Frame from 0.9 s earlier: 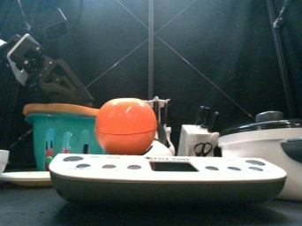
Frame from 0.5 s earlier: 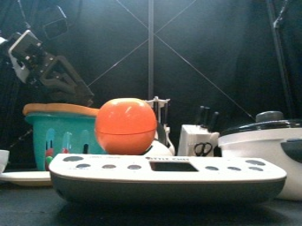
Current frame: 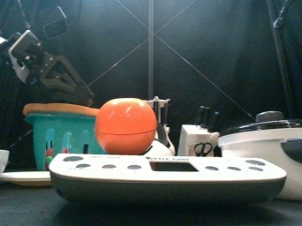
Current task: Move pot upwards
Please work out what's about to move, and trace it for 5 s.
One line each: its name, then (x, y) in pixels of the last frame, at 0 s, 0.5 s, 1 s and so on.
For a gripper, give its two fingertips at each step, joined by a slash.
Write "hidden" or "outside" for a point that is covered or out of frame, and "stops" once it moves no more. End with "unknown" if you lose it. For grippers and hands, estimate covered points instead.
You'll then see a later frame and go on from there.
white toy pot with lid: (273, 158) (273, 158) (268, 159) (257, 159) (254, 160) (253, 160) (253, 160) (253, 160) (255, 160) (266, 160) (280, 160)
right gripper: outside outside outside outside outside (250, 62)/(263, 78) (197, 90)/(202, 95) (184, 118)/(188, 120) (192, 141)/(196, 143) (211, 153)/(216, 155) (228, 154)/(233, 156)

